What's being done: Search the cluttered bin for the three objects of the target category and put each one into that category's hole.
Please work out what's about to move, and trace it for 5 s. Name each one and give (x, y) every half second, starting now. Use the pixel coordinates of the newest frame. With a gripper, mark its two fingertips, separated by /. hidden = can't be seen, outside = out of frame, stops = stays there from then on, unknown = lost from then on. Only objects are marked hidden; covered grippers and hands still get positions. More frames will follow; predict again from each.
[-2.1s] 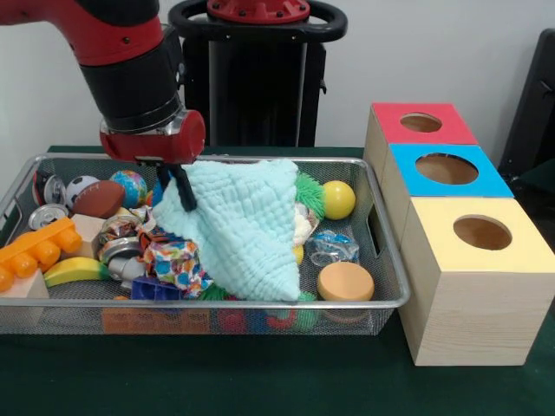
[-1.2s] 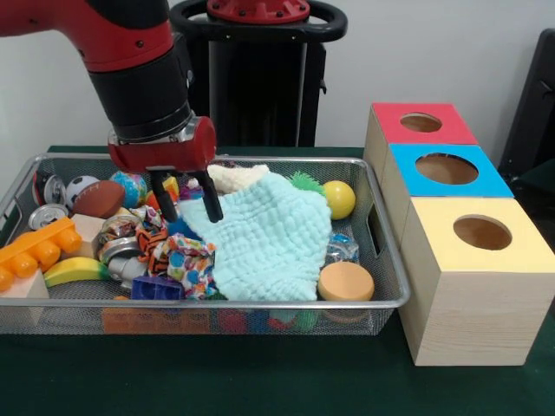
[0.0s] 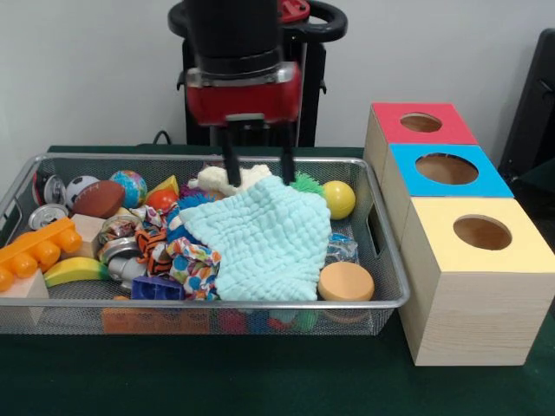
colorful polka-dot cloth: (193, 269) (193, 269) (193, 269) (193, 269) (193, 269) (193, 269) (193, 269) (193, 269) (194, 269) (202, 272) (216, 279)
gripper: (277, 182)/(237, 184) (416, 210)/(375, 213) (436, 242)/(398, 246) (379, 235)/(341, 236) (345, 225)/(308, 225) (365, 228)/(332, 228) (377, 238)/(345, 238) (377, 243)/(345, 243) (344, 231)/(312, 229) (324, 206)/(294, 202) (337, 210)/(308, 207)

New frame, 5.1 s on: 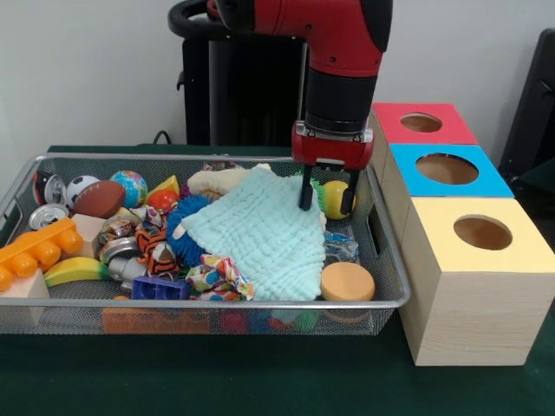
crushed clear plastic bottle: (333, 249) (333, 249) (333, 249) (333, 249) (333, 249) (333, 248) (334, 247) (334, 247) (334, 247) (331, 237) (328, 229)
cream knitted cloth: (227, 184) (227, 184) (227, 184) (227, 184) (227, 184) (227, 184) (227, 184) (227, 184) (227, 184) (220, 184) (215, 184)
gripper: (337, 210)/(307, 207) (334, 210)/(304, 207) (350, 214)/(319, 211) (367, 225)/(333, 222) (367, 226)/(333, 223) (365, 238)/(334, 235) (363, 250)/(333, 247) (365, 253)/(335, 250) (364, 252)/(334, 250) (346, 251)/(317, 246) (311, 251)/(283, 245)

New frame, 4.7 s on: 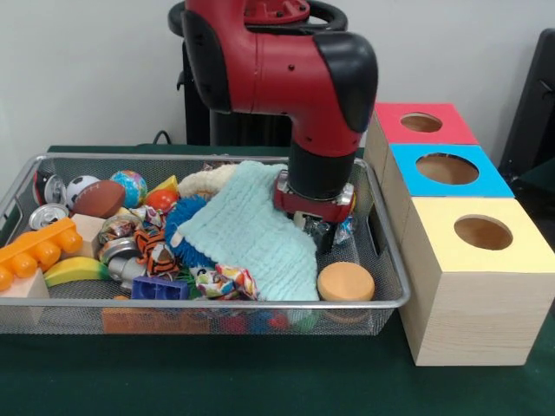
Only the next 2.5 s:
crushed clear plastic bottle: (329, 230) (328, 228) (330, 223) (333, 215) (335, 215) (336, 219)
gripper: (321, 249)/(293, 244) (311, 250)/(283, 244) (312, 248)/(285, 242) (323, 226)/(294, 221) (343, 226)/(314, 221) (347, 233)/(319, 228)

